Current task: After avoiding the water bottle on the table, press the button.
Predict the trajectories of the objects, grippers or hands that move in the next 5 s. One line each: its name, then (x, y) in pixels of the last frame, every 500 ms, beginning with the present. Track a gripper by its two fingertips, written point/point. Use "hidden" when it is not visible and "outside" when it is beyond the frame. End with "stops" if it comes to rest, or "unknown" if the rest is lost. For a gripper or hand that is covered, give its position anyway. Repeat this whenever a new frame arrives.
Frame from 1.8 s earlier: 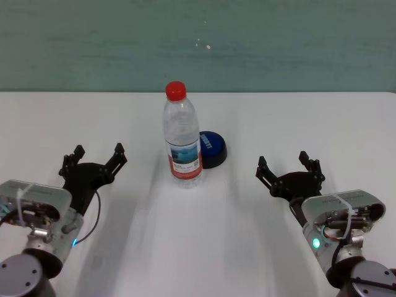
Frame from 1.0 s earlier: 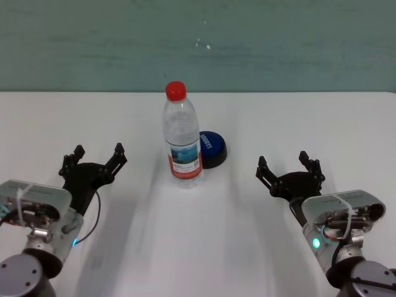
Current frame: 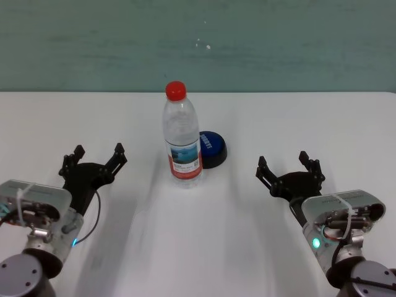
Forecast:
left gripper: (80, 147)/(119, 145) (71, 154)/(113, 152) (67, 162)/(111, 162) (87, 173)/(132, 177) (105, 181)/(148, 189) (103, 178)/(147, 189) (102, 174)/(145, 188) (103, 166)/(143, 181) (115, 152)/(153, 169) (123, 146)/(161, 163) (124, 146)/(161, 163)

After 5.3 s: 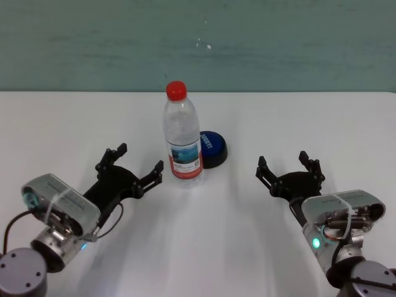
left gripper: (124, 146)/(161, 163) (131, 157)/(169, 179) (113, 167)/(153, 192) (74, 179)/(114, 202) (38, 177)/(79, 197) (42, 151)/(79, 170) (54, 129)/(87, 147) (74, 114)/(106, 129) (105, 108)/(134, 124) (124, 103)/(153, 120) (132, 101)/(161, 119)

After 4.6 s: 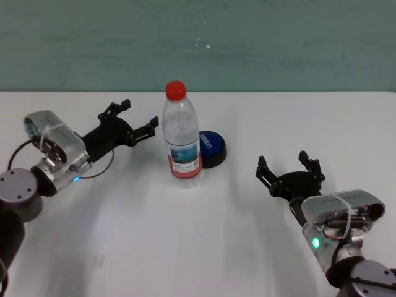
left gripper: (127, 102)/(156, 119) (134, 101)/(163, 119) (141, 101)/(170, 120) (144, 101)/(172, 121) (133, 102)/(163, 119) (102, 105)/(137, 116) (92, 111)/(131, 121) (99, 127)/(141, 138) (119, 142)/(160, 156) (130, 155)/(172, 172) (123, 162)/(166, 178)

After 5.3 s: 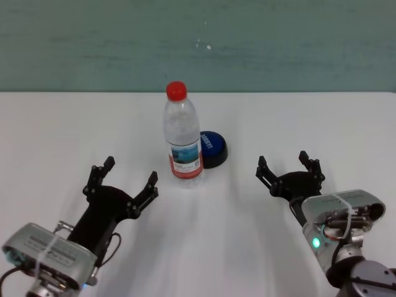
left gripper: (111, 159)/(154, 174) (109, 167)/(151, 180) (106, 174)/(148, 186) (106, 179)/(148, 191) (106, 179)/(148, 191) (106, 179)/(148, 191) (104, 168)/(147, 181) (108, 167)/(150, 179) (105, 160)/(146, 173) (109, 151)/(150, 164) (111, 149)/(152, 162)

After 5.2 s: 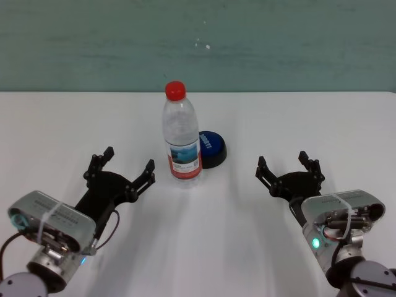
right gripper: (261, 158)/(303, 153) (256, 160)/(298, 153) (245, 166)/(284, 154) (235, 173)/(271, 155) (229, 180)/(264, 158) (231, 190)/(265, 170) (230, 185)/(265, 166) (230, 184)/(264, 165) (232, 183)/(266, 164) (232, 169)/(266, 151) (232, 151)/(266, 133)

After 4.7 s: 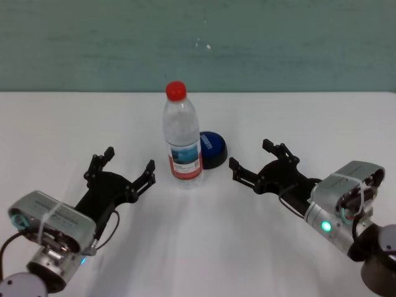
right gripper: (232, 160)/(266, 142) (233, 144)/(265, 127) (238, 138)/(269, 123) (231, 134)/(262, 119) (228, 130)/(258, 115) (223, 128)/(252, 114) (220, 129)/(249, 114) (221, 129)/(250, 116) (218, 133)/(247, 119) (213, 134)/(241, 120) (213, 139)/(241, 123)

